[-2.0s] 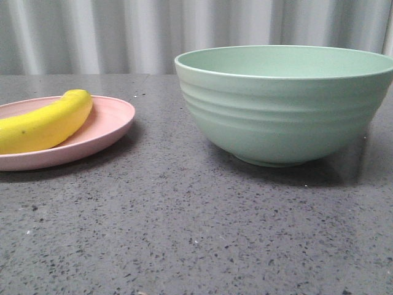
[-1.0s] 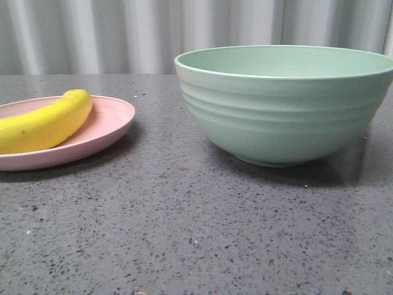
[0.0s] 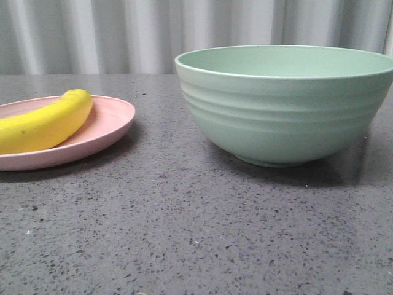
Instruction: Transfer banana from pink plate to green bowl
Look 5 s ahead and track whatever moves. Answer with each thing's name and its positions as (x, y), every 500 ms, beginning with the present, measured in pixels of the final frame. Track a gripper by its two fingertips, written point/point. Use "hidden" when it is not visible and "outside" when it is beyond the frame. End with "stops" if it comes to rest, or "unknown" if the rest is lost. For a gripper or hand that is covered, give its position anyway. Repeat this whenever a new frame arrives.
yellow banana: (32, 127) (32, 127) (32, 127) (32, 127) (32, 127) (32, 127) (32, 127) (32, 126) (26, 125) (20, 119) (55, 75)
pink plate: (44, 132) (44, 132) (44, 132) (44, 132) (44, 132) (44, 132) (44, 132) (44, 131) (38, 130) (29, 130) (29, 130)
left gripper: outside outside outside outside outside outside outside (18, 101)/(12, 89) (43, 137)/(30, 121) (46, 137)/(32, 121) (91, 94)/(73, 79)

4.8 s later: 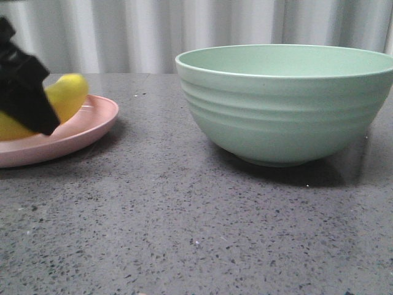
yellow banana: (26, 112) (98, 20) (133, 25) (168, 30) (203, 25) (236, 24) (267, 51) (298, 79) (307, 93) stops
left gripper: (53, 131)/(38, 114) (147, 39)/(126, 26) (188, 46)/(164, 29) (229, 53)/(201, 33) outside outside outside outside outside outside outside

